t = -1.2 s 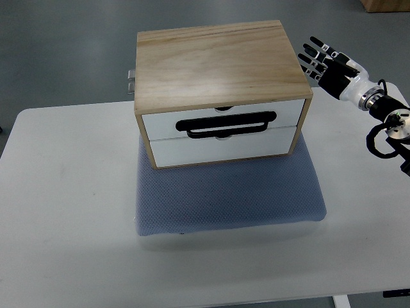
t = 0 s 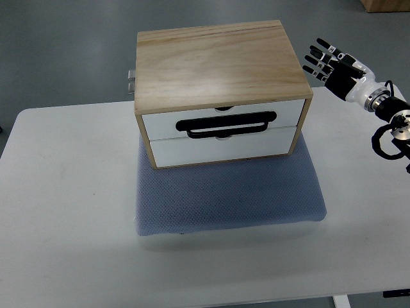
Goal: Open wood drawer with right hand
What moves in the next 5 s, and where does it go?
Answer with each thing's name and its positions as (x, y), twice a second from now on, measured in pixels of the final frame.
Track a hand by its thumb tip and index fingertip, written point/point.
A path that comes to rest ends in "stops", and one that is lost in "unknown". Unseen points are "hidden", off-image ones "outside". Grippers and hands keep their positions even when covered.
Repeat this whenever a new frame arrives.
white-fronted wooden drawer with black handle: (224, 120) (224, 120) (224, 120) (224, 120) (224, 120) (224, 120) (224, 120) (224, 120) (224, 120) (224, 132) (226, 135)
black and white robot hand: (329, 62)/(317, 40) (355, 53)/(342, 27) (353, 48)/(343, 12) (323, 79)/(296, 25) (291, 120)/(247, 65) (259, 158)/(210, 111) (259, 161)/(213, 116) (258, 164)/(217, 122) (258, 167)/(217, 125) (260, 182)/(216, 141) (267, 191)/(220, 148)

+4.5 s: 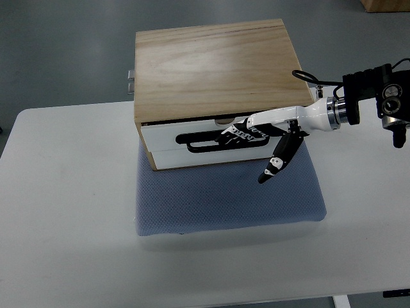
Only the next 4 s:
white-fronted wooden drawer with black handle: (224, 132) (225, 135) (227, 139) (229, 142) stops
black and white robot hand: (259, 182)/(216, 141) (267, 191)/(220, 148) (274, 199)/(223, 156) (282, 208)/(227, 164) (299, 168)/(245, 117) (315, 131)/(266, 78) (333, 108)/(297, 69) (350, 85)/(329, 60) (360, 71)/(348, 55)

